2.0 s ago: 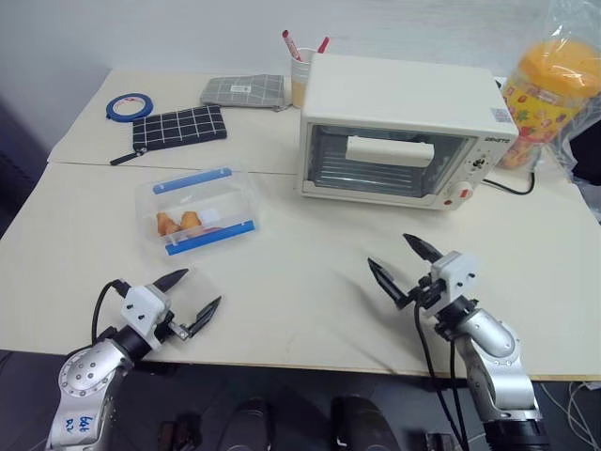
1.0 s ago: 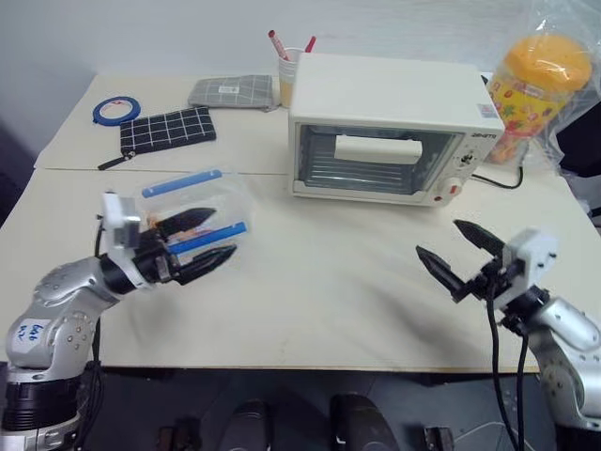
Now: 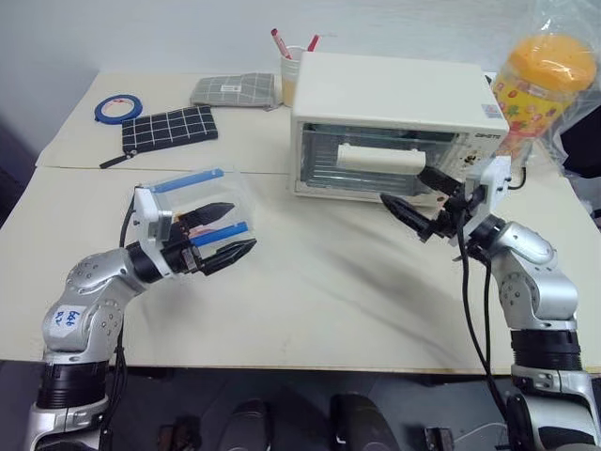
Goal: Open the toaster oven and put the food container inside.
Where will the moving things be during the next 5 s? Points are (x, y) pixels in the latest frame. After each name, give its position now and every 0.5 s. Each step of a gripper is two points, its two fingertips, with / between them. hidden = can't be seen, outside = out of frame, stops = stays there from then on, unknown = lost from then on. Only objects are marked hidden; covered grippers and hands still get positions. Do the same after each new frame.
clear food container with blue clips: (196, 210) (196, 210) (196, 210) (196, 210) (196, 210) (196, 210) (192, 212) (188, 212) (178, 206) (289, 216) (363, 218)
glass toaster oven door with white handle: (377, 165) (375, 201) (377, 209) (369, 232) stops
left gripper: (235, 205)/(256, 241) (277, 148)/(285, 161) (328, 183)/(329, 187) (328, 238)/(329, 241) (292, 210)/(302, 238) (66, 259)/(106, 269) (155, 214)/(154, 221) (151, 220)/(151, 225) (133, 199)/(132, 206) (238, 197)/(236, 202) (307, 193)/(305, 199)
right gripper: (411, 166)/(380, 195) (402, 220)/(371, 254) (406, 230)/(375, 259) (467, 279)/(431, 309) (415, 215)/(384, 257) (366, 233)/(348, 282) (371, 240)/(352, 287) (380, 241)/(359, 287) (405, 244)/(378, 287) (442, 263)/(411, 300) (450, 268)/(414, 304)

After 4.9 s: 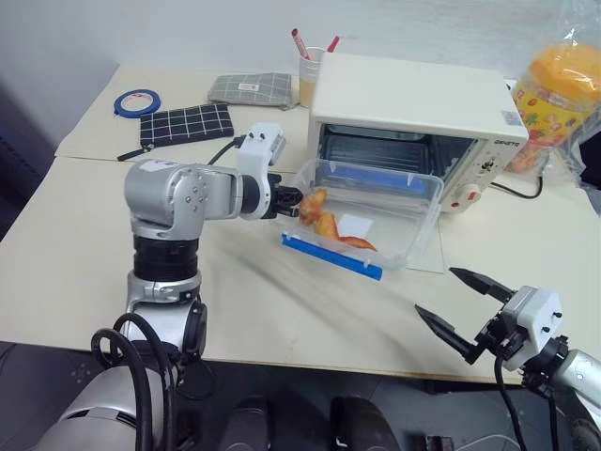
clear food container with blue clips: (362, 217) (367, 220) (369, 221) (368, 221) (377, 214) (384, 180) (387, 162) (379, 159) (377, 159) (377, 157) (377, 154)
glass toaster oven door with white handle: (369, 232) (369, 232) (369, 232) (369, 232) (369, 232) (369, 232) (369, 232) (369, 232) (369, 232) (380, 179) (384, 161)
left gripper: (302, 194)/(300, 200) (324, 188)/(322, 194) (321, 162)/(336, 174) (288, 176)/(301, 197) (298, 244)/(298, 247) (343, 213)/(343, 216) (348, 183)/(348, 186) (290, 206)/(291, 209) (245, 218)/(254, 251) (234, 206)/(250, 244) (219, 223)/(236, 262)
right gripper: (449, 269)/(414, 304) (455, 268)/(415, 301) (463, 265)/(420, 298) (430, 281)/(405, 305) (368, 279)/(367, 282) (393, 222)/(392, 225) (404, 190)/(403, 194) (443, 230)/(442, 233) (440, 253)/(440, 257) (461, 181)/(459, 185) (450, 223)/(439, 243)

